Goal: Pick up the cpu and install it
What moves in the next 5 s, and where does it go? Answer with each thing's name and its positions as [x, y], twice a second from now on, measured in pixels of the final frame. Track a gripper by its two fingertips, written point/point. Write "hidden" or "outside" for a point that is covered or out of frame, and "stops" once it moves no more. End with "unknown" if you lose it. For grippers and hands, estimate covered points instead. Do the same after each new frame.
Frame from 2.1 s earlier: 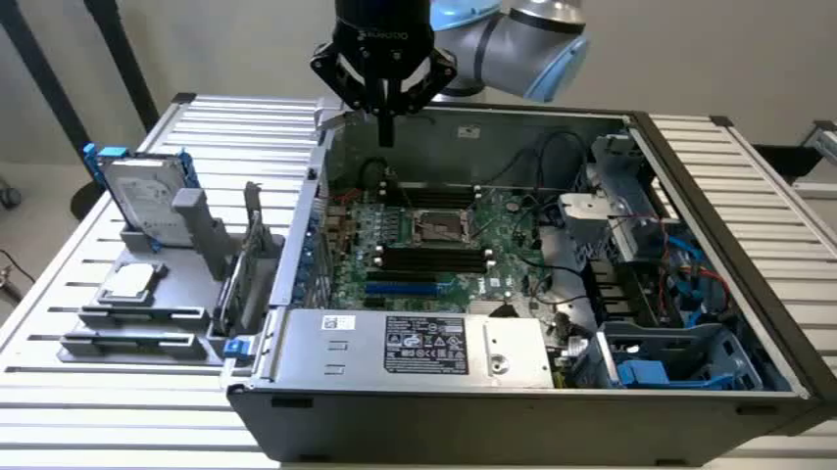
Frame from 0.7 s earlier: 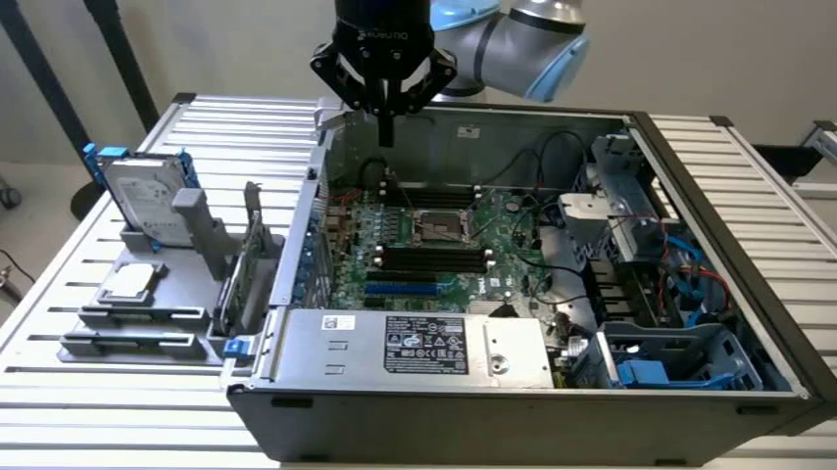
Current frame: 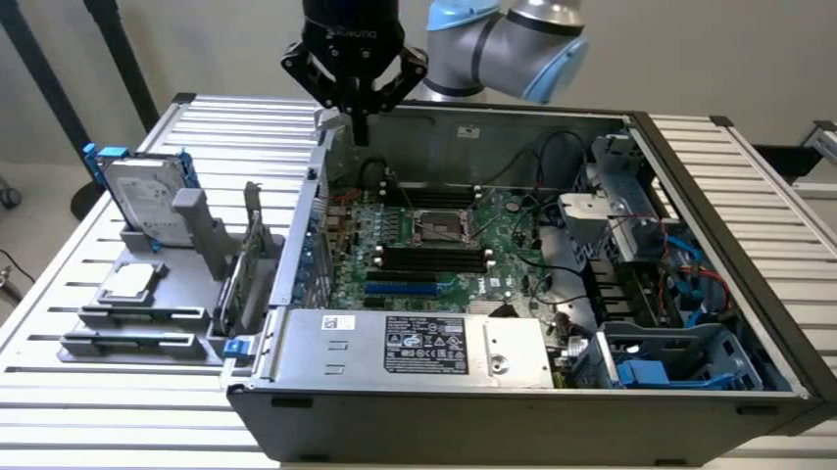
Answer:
gripper: [363, 147]/[362, 147] [341, 147]/[340, 147] [319, 148]/[318, 148] [297, 150]/[297, 150] [276, 154]/[276, 154] [255, 158]/[255, 158] [234, 163]/[234, 163] [213, 166]/[213, 166] [192, 170]/[192, 170] [172, 173]/[171, 173] [151, 177]/[151, 177]

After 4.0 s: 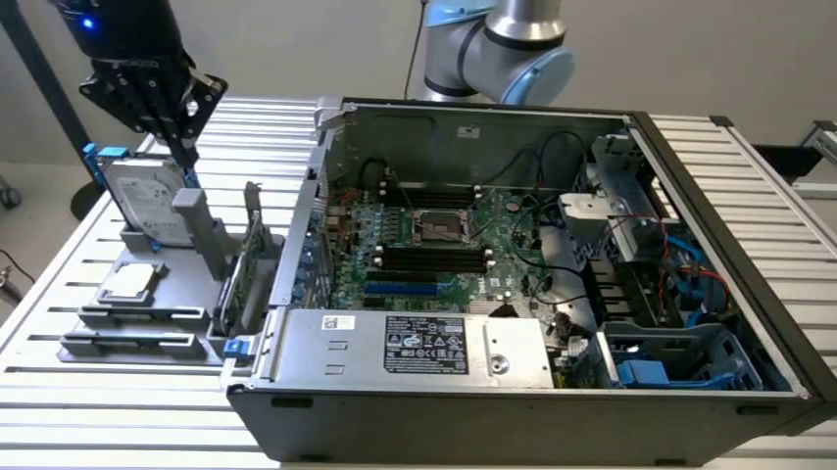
gripper: [192, 170]/[192, 170] [172, 173]/[171, 173] [151, 177]/[151, 177] [131, 180]/[130, 180] [111, 183]/[110, 183] [91, 186]/[90, 186] [86, 186]/[86, 186] [86, 186]/[86, 186] [86, 186]/[86, 186] [92, 187]/[80, 186] [102, 186]/[68, 184]

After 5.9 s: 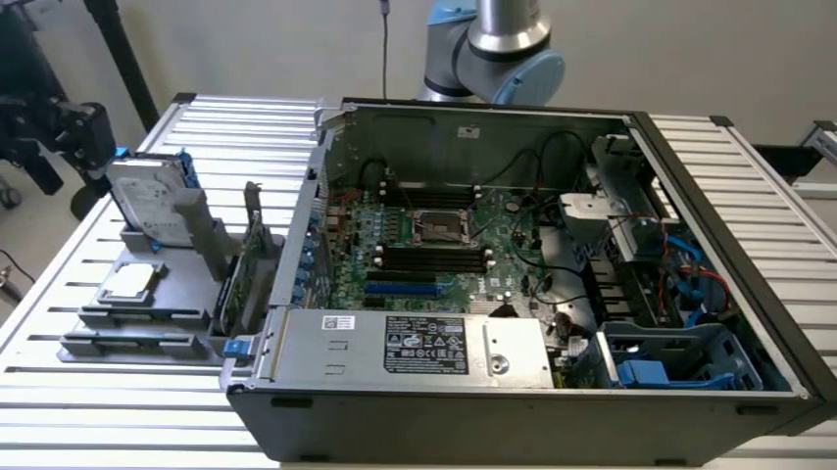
gripper: [108, 199]/[63, 197] [110, 209]/[65, 206] [115, 215]/[70, 213] [120, 221]/[75, 220] [124, 226]/[80, 226] [128, 231]/[84, 231] [132, 237]/[88, 237] [133, 245]/[89, 245] [134, 253]/[91, 254] [135, 260]/[92, 260] [139, 266]/[96, 266]

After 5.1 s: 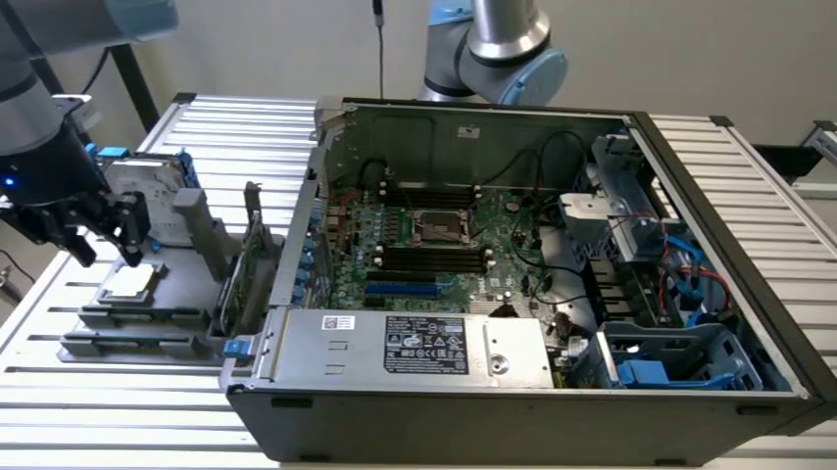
gripper: [140, 267]/[97, 268] [146, 270]/[104, 270] [147, 271]/[105, 272] [149, 274]/[107, 275] [150, 276]/[108, 276] [151, 278]/[110, 278] stops

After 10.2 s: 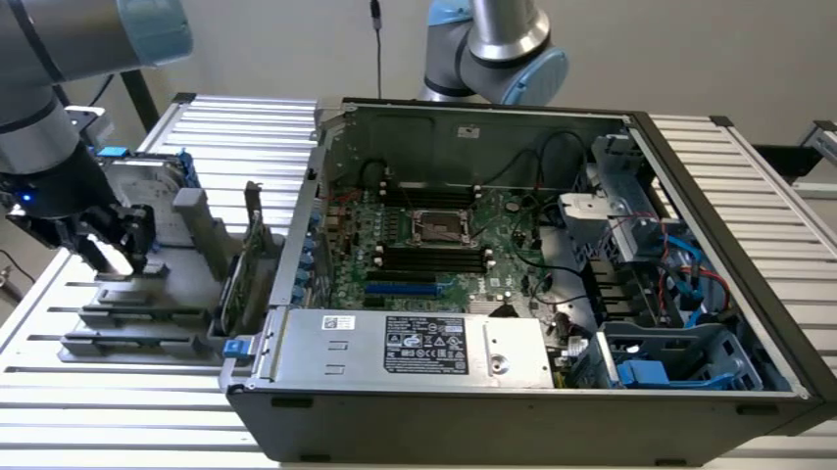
silver CPU chip: [119, 265] [111, 251] [105, 237] [108, 223] [111, 209] [114, 195] [127, 183] [142, 172] [157, 161] [179, 159] [203, 158]
gripper: [142, 271]/[105, 269] [135, 259]/[97, 257] [131, 247]/[91, 245] [133, 234]/[91, 231] [137, 220]/[94, 217] [144, 205]/[100, 202] [155, 189]/[109, 185] [170, 173]/[122, 169] [191, 170]/[144, 166] [215, 169]/[167, 165] [238, 169]/[191, 165]

